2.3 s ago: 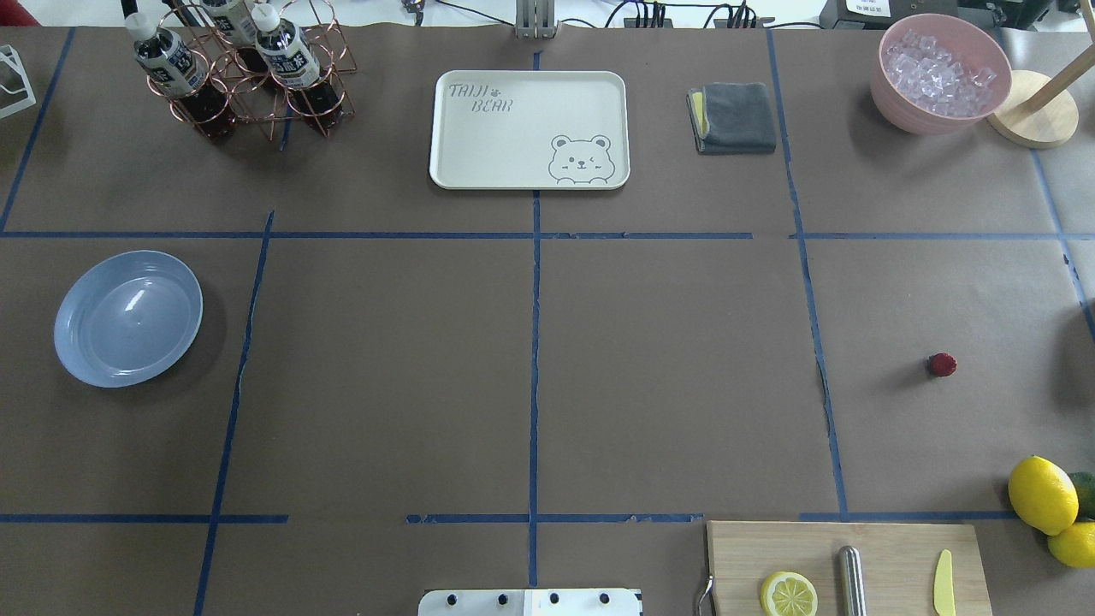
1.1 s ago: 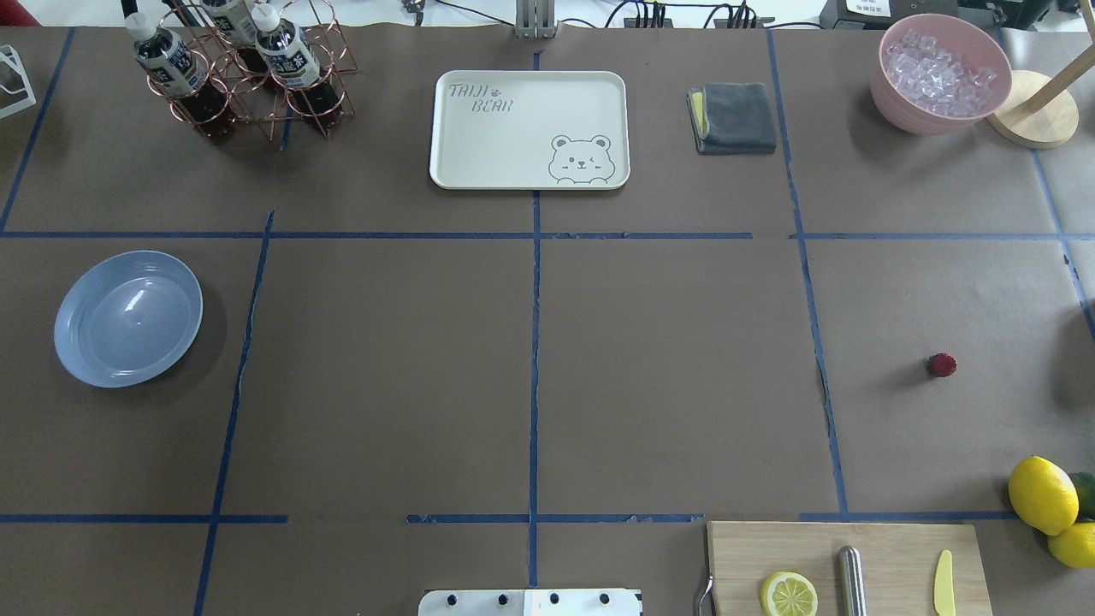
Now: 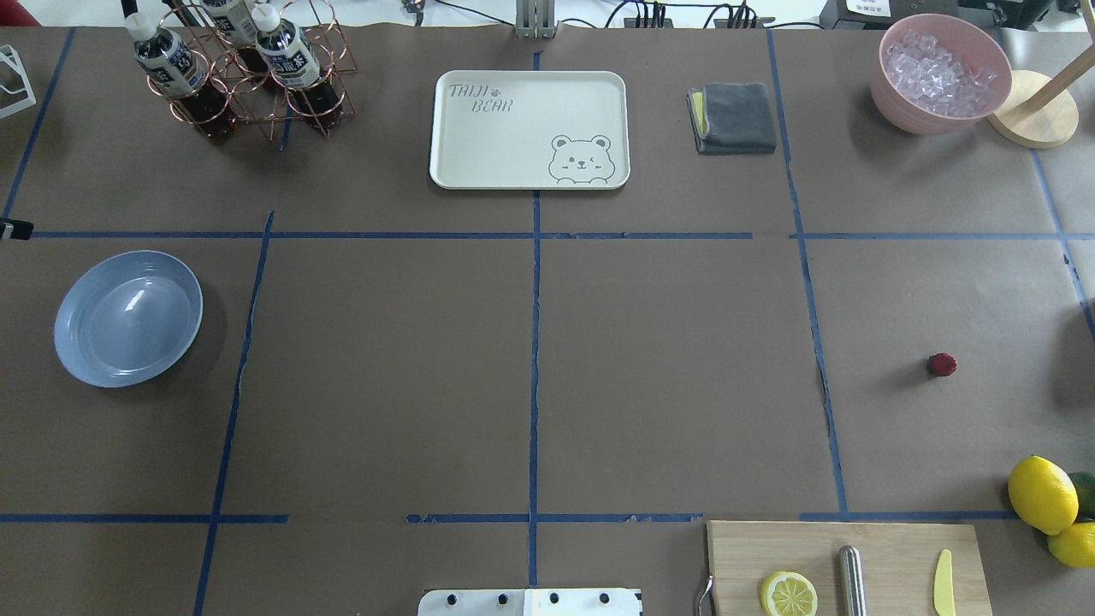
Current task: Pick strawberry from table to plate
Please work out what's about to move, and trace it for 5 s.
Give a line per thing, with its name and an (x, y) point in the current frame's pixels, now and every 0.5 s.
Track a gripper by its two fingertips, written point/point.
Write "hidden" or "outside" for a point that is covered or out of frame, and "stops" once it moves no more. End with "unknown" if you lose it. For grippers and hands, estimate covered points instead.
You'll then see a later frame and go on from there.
blue plate: (128, 318) (128, 318) (128, 318) (130, 318) (154, 320) (254, 281) (438, 287) (513, 325) (528, 340) stops
robot's left gripper: (13, 207)/(53, 235) (74, 262)/(102, 267) (76, 295)/(101, 298) (95, 305)/(102, 306) (113, 304)/(115, 304) (188, 262)/(190, 262) (381, 267)/(383, 267) (463, 323)/(466, 323) (470, 326)/(476, 326) (429, 302)/(477, 307) (225, 173)/(283, 193)
robot's right gripper: outside outside outside outside outside outside outside outside outside outside (1081, 194)/outside

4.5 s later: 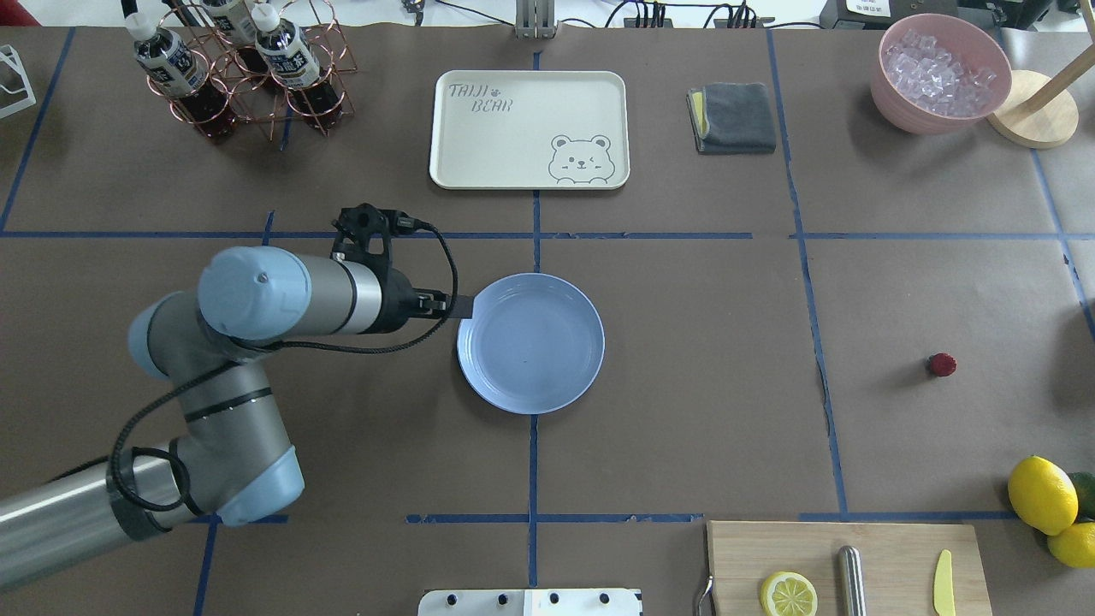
red strawberry: (941, 364) (941, 364) (941, 364) (941, 364) (941, 364) (941, 364) hidden hidden hidden hidden (618, 308)
robot's left gripper: (423, 297)/(472, 303) (208, 163)/(267, 183) outside/(6, 142) outside stops
robot's right gripper: outside (1077, 194)/outside (1005, 223)/(1061, 200) (963, 274)/(1020, 253) (941, 333)/(996, 312) (932, 356)/(981, 334) (925, 364)/(965, 345) (925, 364)/(944, 355) (882, 339)/(898, 331) (691, 292)/(711, 288) (555, 306)/(575, 303)

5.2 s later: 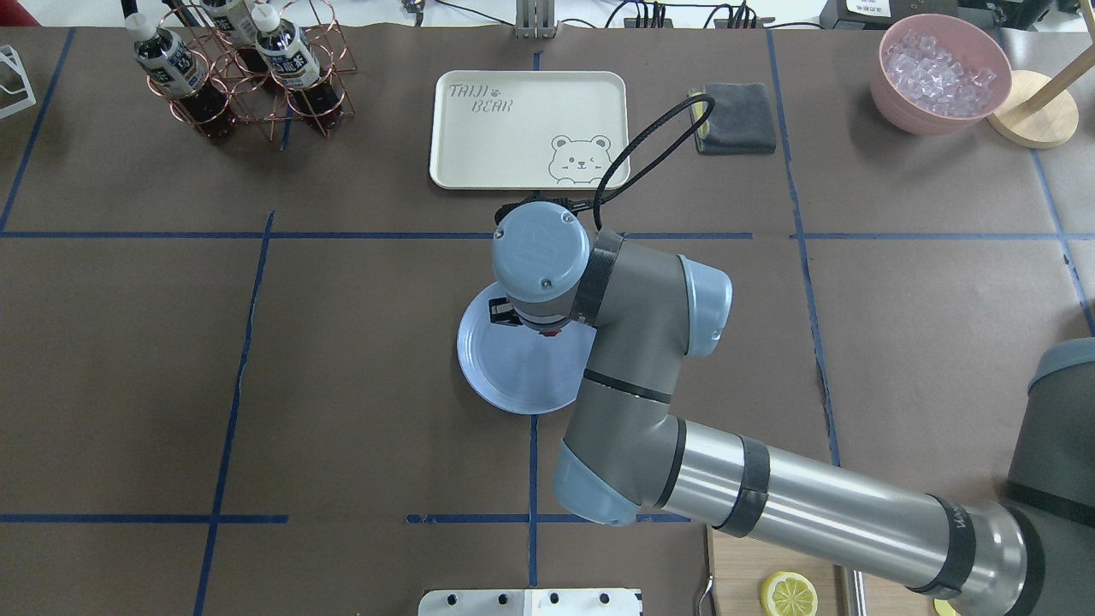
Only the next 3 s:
red strawberry: (549, 325) hidden hidden (537, 298) stops
robot's right gripper: (534, 323)/(554, 320) (518, 337)/(537, 335) (504, 308)/(558, 303) (607, 208)/(672, 198) (866, 137)/(928, 111) outside outside

